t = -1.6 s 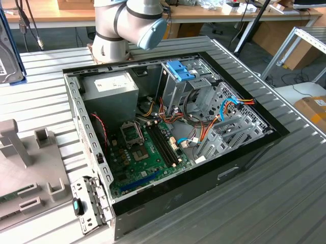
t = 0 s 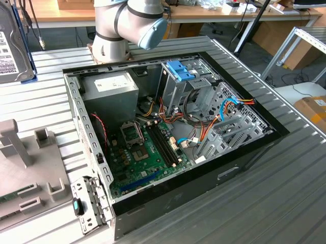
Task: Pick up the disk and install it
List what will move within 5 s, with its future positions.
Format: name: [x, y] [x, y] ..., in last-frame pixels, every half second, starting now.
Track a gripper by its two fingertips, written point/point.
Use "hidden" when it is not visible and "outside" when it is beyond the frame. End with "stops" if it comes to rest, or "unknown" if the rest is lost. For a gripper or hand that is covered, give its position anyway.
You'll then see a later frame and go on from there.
hard disk in blue caddy: [0, 45] [1, 45] [1, 44] [2, 44] [3, 44] [5, 43] [8, 43] [10, 43] [12, 43] stops

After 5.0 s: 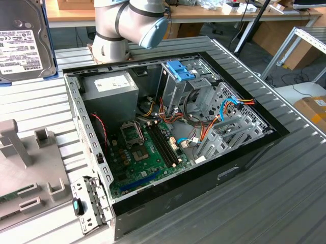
hard disk in blue caddy: [14, 42] [15, 42] [16, 42] [16, 42] [18, 42] [19, 42] [20, 42] [21, 42] [22, 41] [25, 41] [29, 41]
gripper: outside outside outside outside outside outside outside outside outside outside outside/[0, 13]

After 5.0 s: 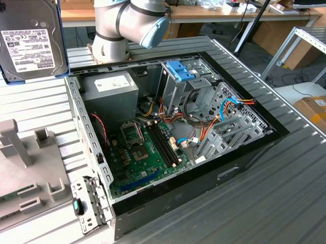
hard disk in blue caddy: [29, 41] [32, 40] [36, 40] [40, 40] [44, 39] [46, 39] [47, 39] [48, 39] [51, 38] [59, 38] [79, 35]
gripper: outside/[0, 13] [5, 5]/[8, 13] [12, 4]/[14, 13] [18, 4]/[21, 12] [23, 4]/[26, 12] [24, 4]/[27, 12] [24, 4]/[27, 12] [24, 4]/[27, 12] [30, 4]/[33, 12] [40, 3]/[43, 11] [64, 2]/[68, 10]

